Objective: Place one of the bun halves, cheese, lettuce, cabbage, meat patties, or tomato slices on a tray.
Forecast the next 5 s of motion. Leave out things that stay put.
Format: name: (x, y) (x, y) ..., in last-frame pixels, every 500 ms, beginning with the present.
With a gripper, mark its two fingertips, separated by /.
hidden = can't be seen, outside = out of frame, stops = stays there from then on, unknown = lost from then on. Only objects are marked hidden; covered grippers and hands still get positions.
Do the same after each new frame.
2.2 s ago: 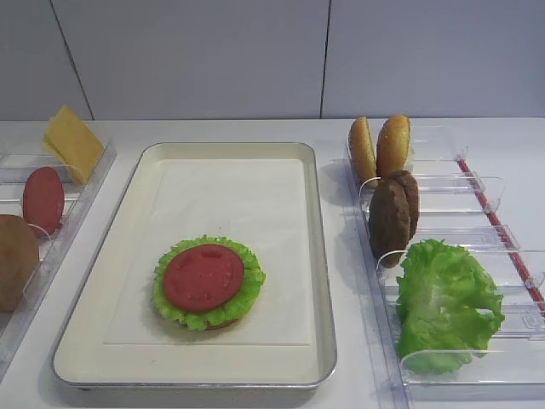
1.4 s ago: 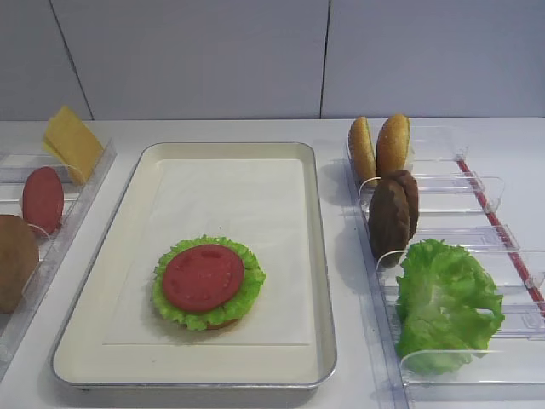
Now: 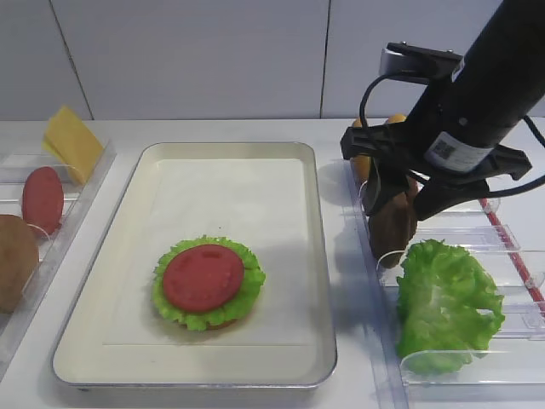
brown meat patty: (389, 223) (389, 223) (389, 223) (389, 223) (389, 223) (392, 209) (395, 193) (323, 177) (220, 216) (200, 234) (186, 250)
brown meat patty: (401, 208) (401, 208) (401, 208) (401, 208) hidden hidden (388, 210) stops
robot's right gripper: (371, 207)/(412, 210) (370, 220)/(411, 223) (368, 225)/(403, 229) (379, 225)/(405, 228) (389, 225)/(403, 227) (395, 216)/(410, 217) (404, 190)/(419, 192) (344, 158)/(358, 162) (235, 209)/(248, 213) (205, 231)/(217, 235) (195, 235)/(206, 240)

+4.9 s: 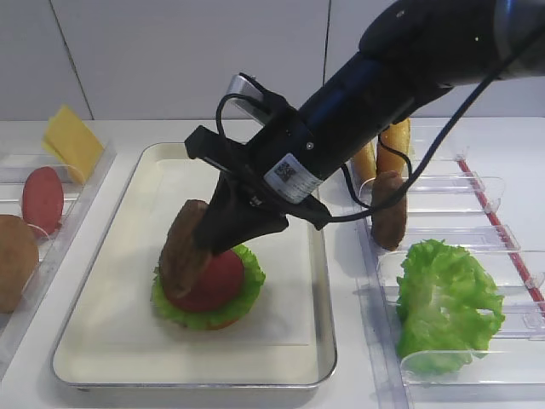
brown meat patty: (186, 249) (189, 254) (193, 259) (197, 265) (202, 271) stops
robot's right gripper: (201, 239)/(212, 243) (198, 250)/(210, 255) (216, 260)/(227, 263) (224, 262)/(239, 266) (234, 268)/(267, 274) (277, 186)/(312, 188) (348, 109)/(389, 107) outside outside stops

